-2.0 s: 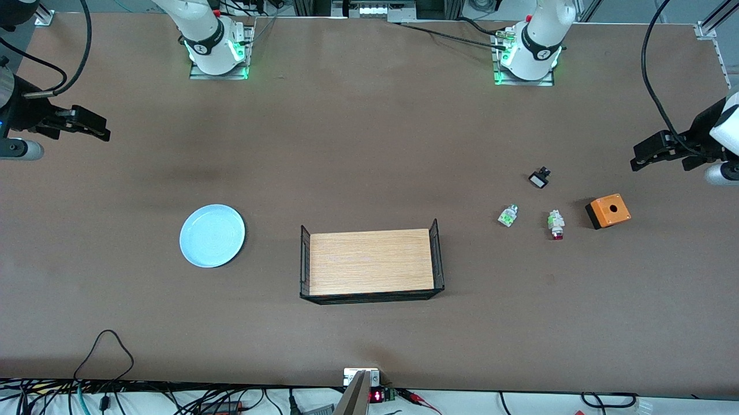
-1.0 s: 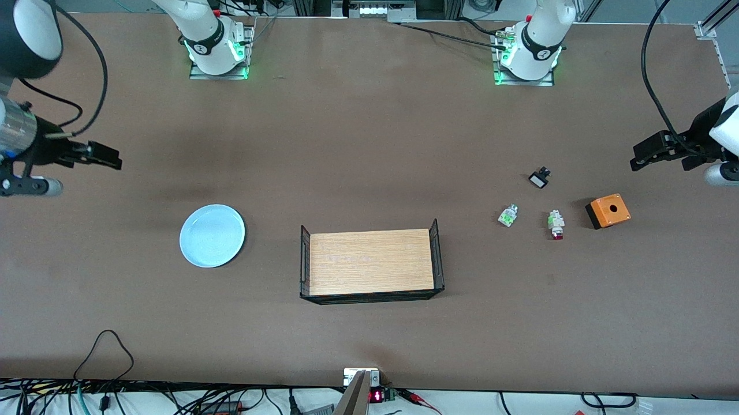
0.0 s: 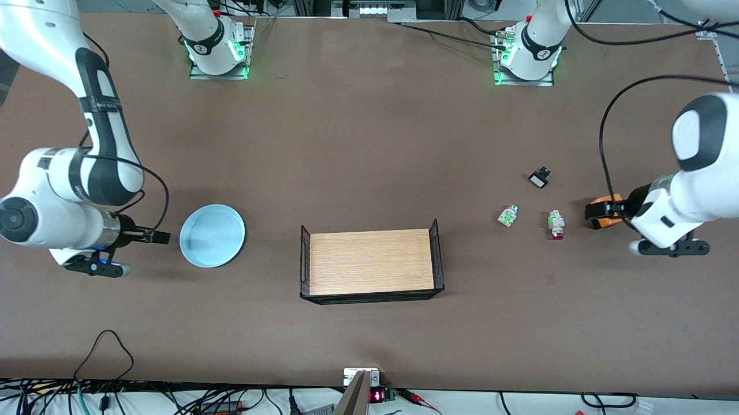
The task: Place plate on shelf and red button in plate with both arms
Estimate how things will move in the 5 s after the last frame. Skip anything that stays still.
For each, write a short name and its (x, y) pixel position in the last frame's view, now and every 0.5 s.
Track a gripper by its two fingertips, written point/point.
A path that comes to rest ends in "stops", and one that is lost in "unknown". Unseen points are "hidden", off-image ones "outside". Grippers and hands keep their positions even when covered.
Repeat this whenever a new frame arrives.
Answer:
light blue plate: (212, 235) (212, 235) (212, 235) (213, 235) (216, 238) (219, 245) (214, 242) (211, 235) (223, 223) (236, 212) (259, 205)
robot's left gripper: (587, 215)/(626, 215) (564, 227)/(598, 228) (549, 225)/(581, 228) (542, 221)/(573, 225) (541, 222)/(571, 225) (539, 221)/(568, 225) (537, 220)/(566, 224) (537, 220)/(564, 222) (541, 220)/(557, 221) (544, 220)/(554, 221) (554, 220)/(565, 221)
robot's right gripper: (133, 231)/(166, 237) (163, 239)/(193, 244) (173, 240)/(203, 245) (178, 241)/(205, 246) (183, 241)/(198, 244) (189, 239)/(190, 240) (182, 235)/(183, 235) (165, 227)/(165, 227) (147, 209)/(148, 209) (181, 194)/(182, 194) (210, 183)/(211, 184)

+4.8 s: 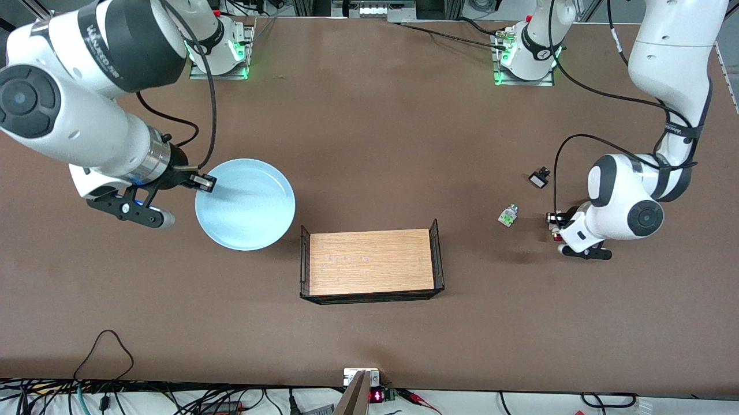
light blue plate: (245, 204) (287, 208) (330, 212) (351, 219) (366, 230) (376, 242) (377, 249) (380, 254) stops
red push button: (555, 225) (582, 222) (609, 220) (633, 212) (647, 206) (647, 206) (647, 206) (628, 204) (580, 199) (521, 192) (454, 203)
robot's left gripper: (548, 221)/(558, 222) (569, 220)/(581, 221) (598, 211)/(612, 213) (618, 202)/(633, 202) (630, 194)/(645, 195) (629, 194)/(645, 195) (629, 194)/(645, 195) (623, 194)/(639, 194) (565, 189)/(581, 187) (509, 179)/(522, 174) (432, 192)/(444, 186)
robot's right gripper: (203, 186)/(204, 187) (240, 181)/(241, 181) (291, 189)/(292, 189) (322, 197)/(323, 197) (331, 212)/(332, 212) (345, 221)/(346, 221) (345, 229)/(346, 229) (348, 236)/(349, 236) (344, 236)/(350, 239) (330, 227)/(351, 239) (329, 197)/(361, 218)

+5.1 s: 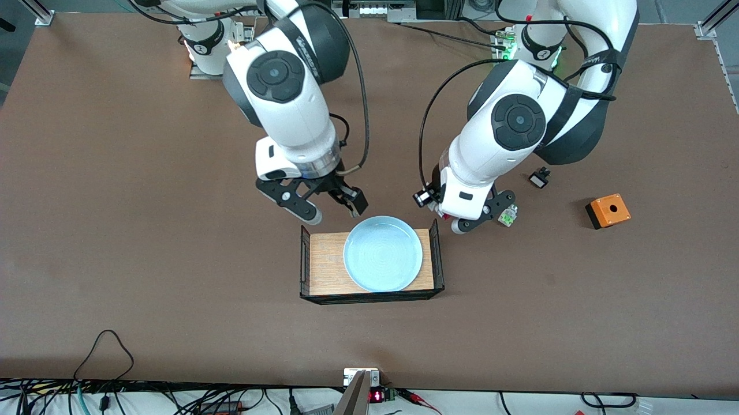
red push button: (435, 207) (421, 233) (415, 247) (410, 252) (409, 254) (405, 255) stops
robot's left gripper: (424, 200)/(435, 193) (406, 227)/(417, 219) (397, 244)/(408, 236) (393, 248)/(403, 240) (392, 249)/(403, 241) (385, 256)/(412, 236) (428, 255)/(460, 237) (475, 245)/(511, 231) (554, 237)/(598, 233) (619, 237)/(664, 237) (635, 220)/(683, 219)
robot's right gripper: (321, 192)/(354, 213) (250, 180)/(293, 193) (137, 181)/(188, 178) (85, 191)/(137, 182) (80, 191)/(130, 184) (58, 174)/(105, 171) (52, 153)/(98, 152) (59, 141)/(104, 145) (85, 144)/(131, 143) (69, 137)/(114, 137) (55, 148)/(103, 147)

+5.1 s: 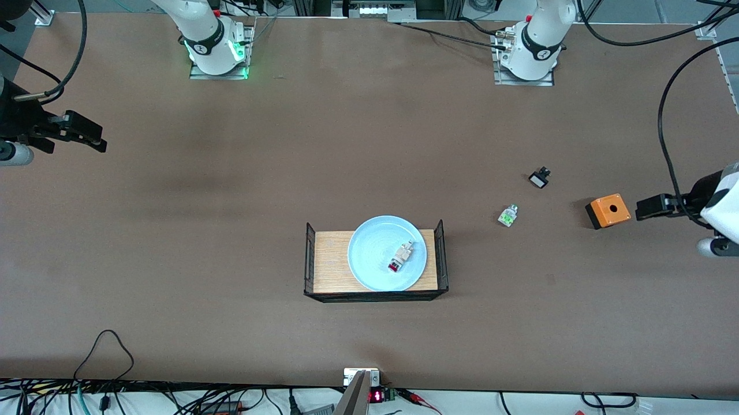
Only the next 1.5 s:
robot's left gripper: (637, 216)/(686, 216) (632, 202)/(679, 206) (623, 199)/(668, 200) (619, 193)/(662, 194)

